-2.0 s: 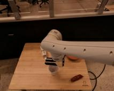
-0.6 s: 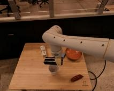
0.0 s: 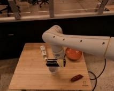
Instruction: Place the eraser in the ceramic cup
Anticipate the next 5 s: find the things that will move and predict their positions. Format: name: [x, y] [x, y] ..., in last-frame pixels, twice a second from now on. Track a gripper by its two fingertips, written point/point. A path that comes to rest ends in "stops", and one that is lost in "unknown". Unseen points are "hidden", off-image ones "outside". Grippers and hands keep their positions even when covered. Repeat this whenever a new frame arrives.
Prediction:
black eraser with white stripes: [56, 63] [59, 64] [59, 65] [60, 66] [59, 66] stops
robot's right gripper: [62, 64]/[62, 63] [65, 65]/[65, 65] [65, 66]/[65, 66] [66, 67]/[65, 66] [65, 67]/[65, 67] [65, 68]/[65, 67] [65, 68]/[65, 67] [65, 68]/[65, 67] stops

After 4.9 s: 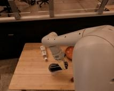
black eraser with white stripes: [59, 67] [58, 67] [58, 67] [58, 67] [58, 67] stops
robot's right gripper: [64, 67]/[64, 67] [64, 67]/[64, 67] [64, 67]/[64, 67] [64, 67]/[64, 67] [63, 67]/[63, 67] [63, 68]/[63, 67] [62, 67]/[62, 67] [62, 67]/[62, 66] [62, 67]/[62, 66] [62, 67]/[62, 66] [62, 70]/[62, 64]

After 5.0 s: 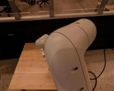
robot's right gripper: [62, 70]/[62, 64] [62, 67]/[62, 66] [63, 67]/[63, 66] [63, 67]/[63, 67] [63, 68]/[63, 67] [63, 68]/[63, 68] [63, 68]/[63, 68] [63, 67]/[63, 67] [62, 66]/[62, 66] [63, 66]/[62, 65] [63, 65]/[63, 65]

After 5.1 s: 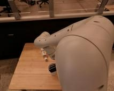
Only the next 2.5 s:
black eraser with white stripes: [57, 66] [57, 66] [57, 66] [58, 66] [58, 65] [59, 64]
robot's right gripper: [63, 65]/[63, 65] [64, 65]/[64, 65] [64, 65]/[64, 65] [64, 65]/[64, 64] [65, 63]/[64, 63] [65, 62]/[65, 62]

